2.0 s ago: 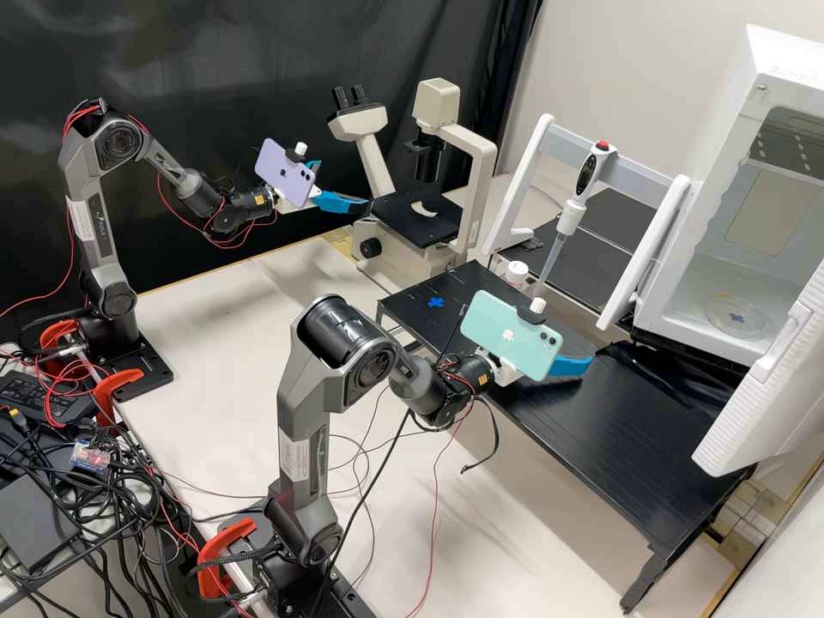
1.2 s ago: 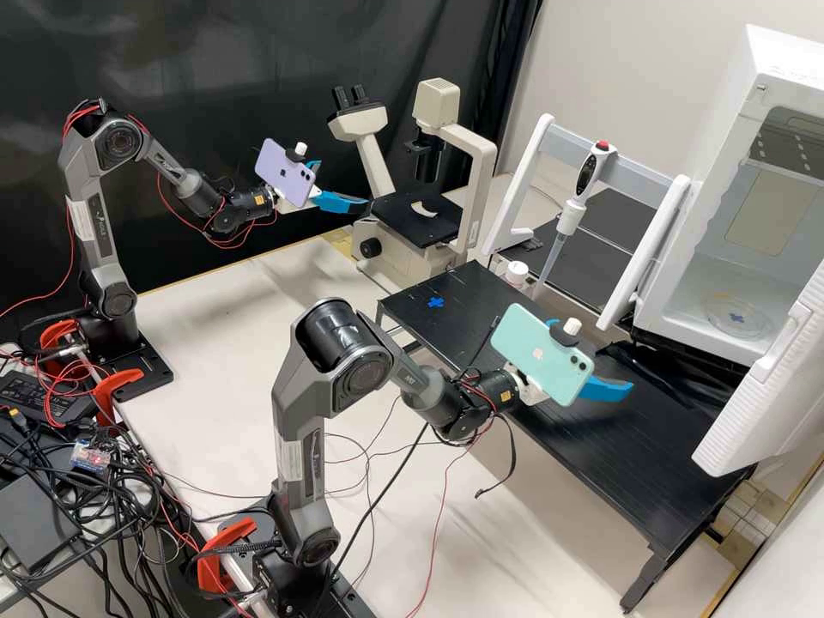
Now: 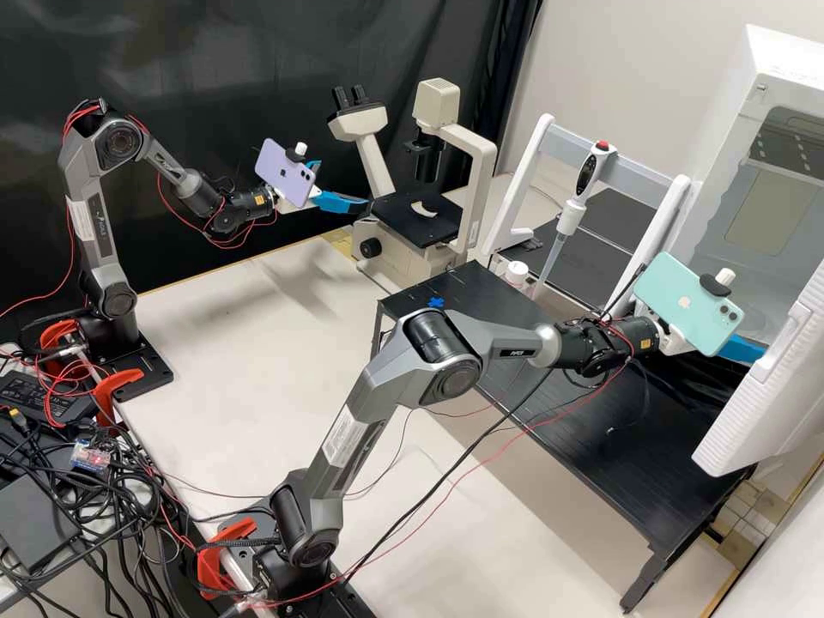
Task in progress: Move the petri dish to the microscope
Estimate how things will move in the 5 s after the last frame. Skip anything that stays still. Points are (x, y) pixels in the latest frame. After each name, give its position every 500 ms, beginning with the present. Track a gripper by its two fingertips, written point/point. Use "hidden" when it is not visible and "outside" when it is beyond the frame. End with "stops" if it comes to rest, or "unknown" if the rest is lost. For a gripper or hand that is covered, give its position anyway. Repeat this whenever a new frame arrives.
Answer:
clear petri dish: (736, 317) (736, 317) (736, 317) (736, 317) (736, 317) (739, 318) hidden (619, 278) (522, 235) (436, 201) (416, 193)
robot's right gripper: (775, 347)/(707, 285) (768, 337)/(698, 283) (765, 334)/(720, 300) (766, 341)/(722, 307) (767, 342)/(723, 308) (775, 360)/(731, 323) (791, 369)/(744, 330) (692, 314)/(643, 275) (547, 236)/(493, 214) (467, 195)/(412, 186) (448, 189)/(396, 183)

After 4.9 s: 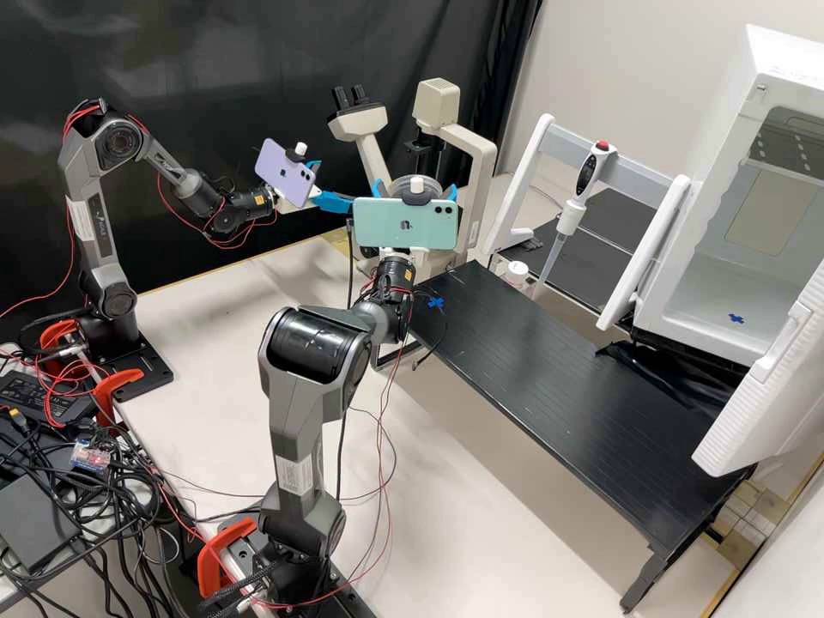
robot's right gripper: (448, 191)/(396, 184) (444, 183)/(395, 176) (429, 188)/(382, 185) (430, 212)/(386, 207) (438, 205)/(395, 202) (439, 217)/(398, 209) (472, 220)/(430, 210) (468, 213)/(426, 204) (460, 206)/(418, 196) (466, 208)/(425, 198) (461, 204)/(420, 195)

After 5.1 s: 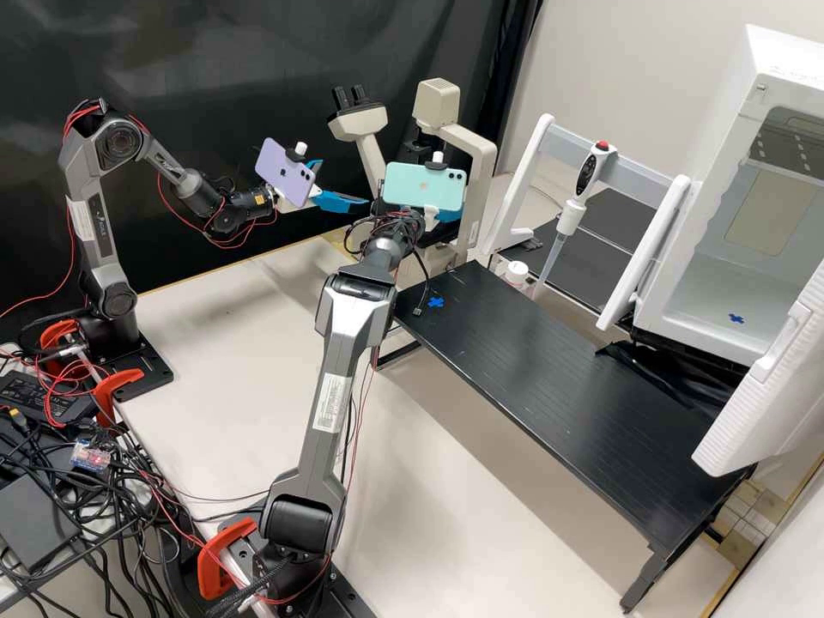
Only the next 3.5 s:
robot's right gripper: (461, 207)/(420, 198) (459, 213)/(419, 203) (465, 214)/(402, 201) (465, 218)/(402, 205) (457, 212)/(391, 201) (448, 188)/(374, 179) (518, 226)/(435, 202) unknown

